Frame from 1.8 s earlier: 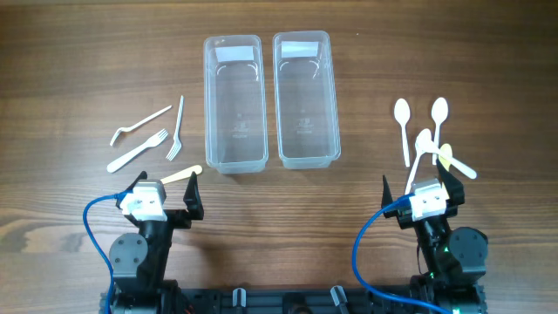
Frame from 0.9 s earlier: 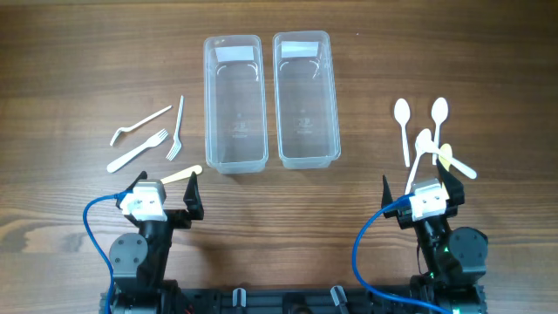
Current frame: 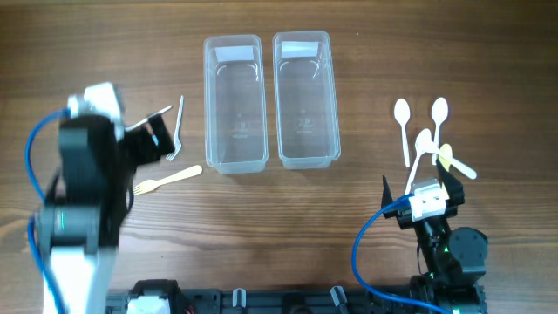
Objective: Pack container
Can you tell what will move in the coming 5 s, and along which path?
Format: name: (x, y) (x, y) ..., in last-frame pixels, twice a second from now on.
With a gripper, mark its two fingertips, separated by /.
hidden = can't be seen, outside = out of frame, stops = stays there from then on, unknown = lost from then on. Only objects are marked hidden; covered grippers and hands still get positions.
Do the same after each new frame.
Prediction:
white plastic fork: (177, 129) (177, 129) (177, 129) (177, 129) (184, 121) (212, 87) (233, 68) (228, 99) stops
robot's left gripper: (107, 127)/(160, 115) (142, 118)/(180, 111) (167, 128)/(185, 127) (176, 137)/(185, 137) (174, 119)/(174, 119) (193, 48)/(193, 48) (234, 70)/(235, 70) (205, 79)/(235, 74) (122, 101)/(141, 68) (128, 129)/(127, 98) (138, 140)/(138, 123)

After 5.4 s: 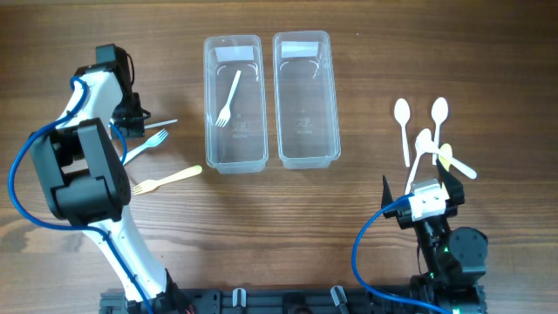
white plastic fork: (143, 127) (142, 53) (207, 63) (228, 87) (235, 108) (239, 121) stops
pale blue plastic fork: (138, 151) (138, 151) (138, 151) (138, 151) (138, 151) (138, 151) (138, 151) (135, 150) (131, 128) (155, 52) (221, 73)
robot's left gripper: (135, 132)/(135, 132) (112, 33)/(112, 32) (219, 50)/(219, 50) (216, 74)/(248, 83) (124, 133)/(137, 92) (145, 173)/(137, 137) (143, 161)/(137, 138) (142, 154)/(142, 152) (115, 129)/(114, 128) (175, 53)/(176, 53) (205, 67)/(229, 69)

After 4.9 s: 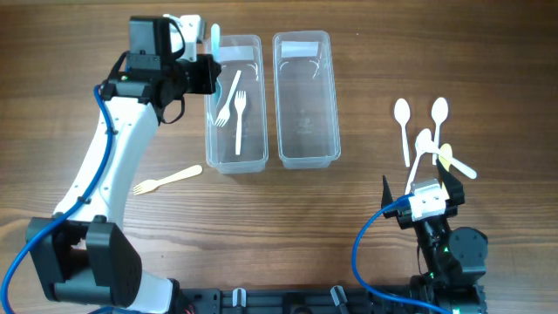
pale blue plastic fork: (215, 64) (244, 109) stops
yellow plastic fork: (167, 180) (167, 180) (167, 180) (167, 180) (167, 180) (167, 180) (167, 180) (167, 180) (164, 167) (146, 101) (189, 83)
robot's left gripper: (214, 67)/(219, 68) (185, 69)/(213, 64) (157, 142)/(172, 109) (175, 188)/(174, 155) (169, 189)/(164, 160) (160, 199)/(158, 170) (154, 197)/(152, 175) (155, 192)/(154, 180) (151, 184)/(150, 178) (125, 103)/(126, 95) (180, 71)/(184, 67)

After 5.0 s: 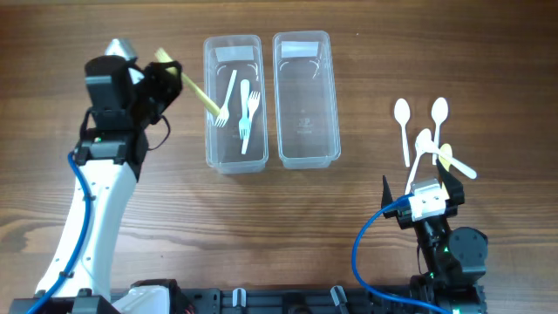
yellow plastic fork: (187, 82) (214, 101) (236, 118) (231, 122) stops
robot's left gripper: (175, 71)/(180, 66) (216, 85)/(221, 82) (211, 72)/(235, 61) (99, 100)/(124, 68) (82, 107)/(105, 73) stops
robot's right gripper: (386, 176)/(434, 161) (386, 176)/(434, 161) (386, 176)/(434, 161) (386, 176)/(434, 161) (386, 176)/(434, 161) (384, 170)/(433, 151) (410, 75)/(470, 62) (410, 64)/(459, 69) (426, 121)/(466, 127) (443, 135)/(475, 126) (432, 148)/(447, 143)

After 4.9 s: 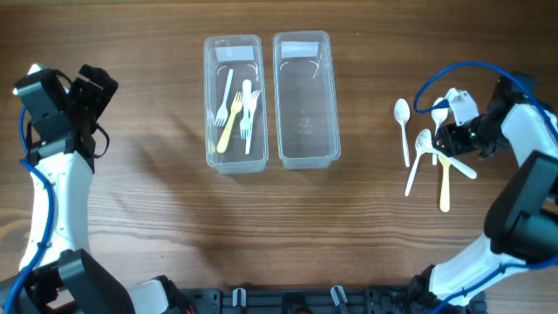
white plastic spoon: (438, 129) (438, 129) (438, 129) (438, 129) (438, 129) (438, 130) (438, 131) (447, 109) (438, 75) (342, 65) (304, 109)
robot's right gripper: (434, 146)/(450, 140) (431, 145)/(450, 139) (443, 118)/(472, 108) (456, 82)/(475, 84) (451, 93)/(466, 99) (437, 117)/(455, 124) (431, 124)/(452, 131) (437, 131)/(442, 132) (467, 42)/(468, 42) (317, 66)/(318, 66) (298, 82)/(333, 76)

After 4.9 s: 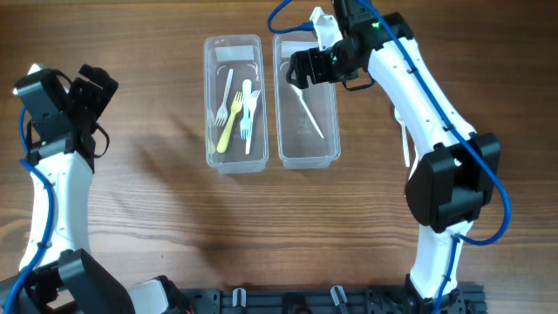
white plastic spoon: (416, 162) (416, 162) (416, 162) (416, 162) (416, 162) (417, 162) (407, 108) (351, 111) (312, 120) (314, 115) (314, 115)
robot's right gripper: (289, 78)/(323, 72) (432, 89)/(474, 92) (412, 147)/(430, 155) (409, 149)/(422, 155) (412, 156)/(427, 162) (417, 164)/(417, 165) (416, 101)/(417, 101) (318, 96)/(318, 96) (316, 95)/(344, 87) (443, 140)/(469, 138) (475, 155)/(510, 142)

